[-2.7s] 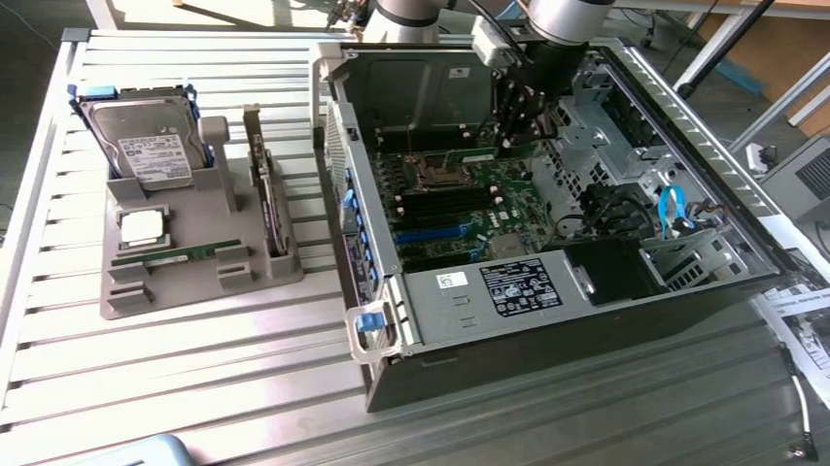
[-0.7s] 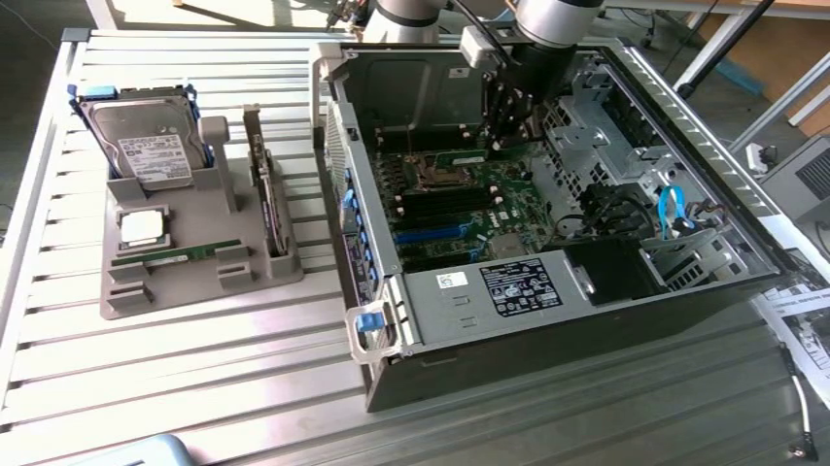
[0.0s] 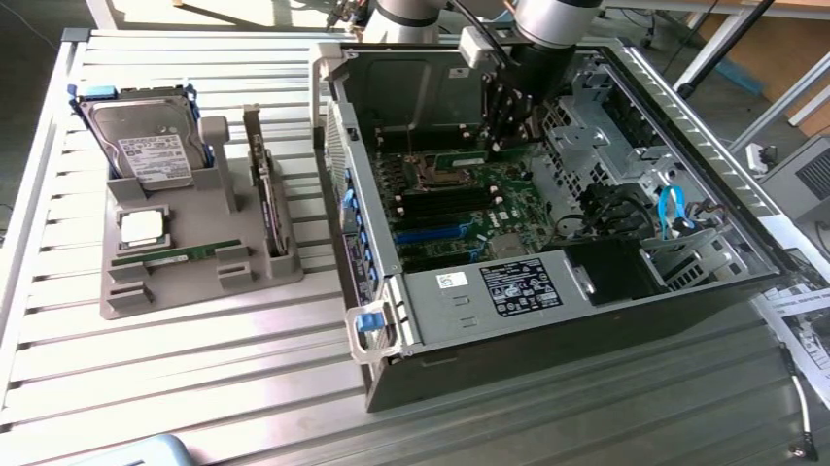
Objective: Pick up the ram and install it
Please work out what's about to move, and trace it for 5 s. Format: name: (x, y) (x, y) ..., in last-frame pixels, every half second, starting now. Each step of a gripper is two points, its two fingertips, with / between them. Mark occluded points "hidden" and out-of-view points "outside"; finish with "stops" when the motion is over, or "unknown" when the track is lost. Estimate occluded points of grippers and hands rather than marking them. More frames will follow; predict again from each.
green RAM stick: (481, 158) (480, 159) (478, 160) (476, 162) (474, 164) (472, 165) (471, 168) (469, 170) (468, 173) (466, 176) (465, 179)
black robot gripper: (493, 160)/(490, 154) (492, 161)/(489, 155) (491, 162)/(488, 156) (489, 164)/(486, 157) (487, 165)/(485, 159) (485, 167)/(483, 160) (484, 169)/(481, 163) (482, 172)/(480, 165) (481, 174)/(478, 168) stops

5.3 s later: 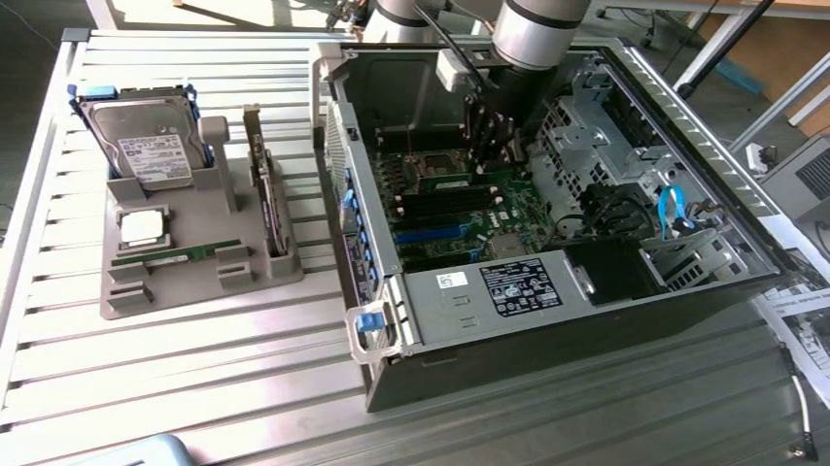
green RAM stick: (464, 181) (463, 184) (462, 187) (460, 190) (458, 192) stops
black robot gripper: (477, 181)/(475, 175) (476, 184)/(474, 178) (475, 187)/(472, 181) (473, 190)/(471, 184) (471, 192)/(469, 186) stops

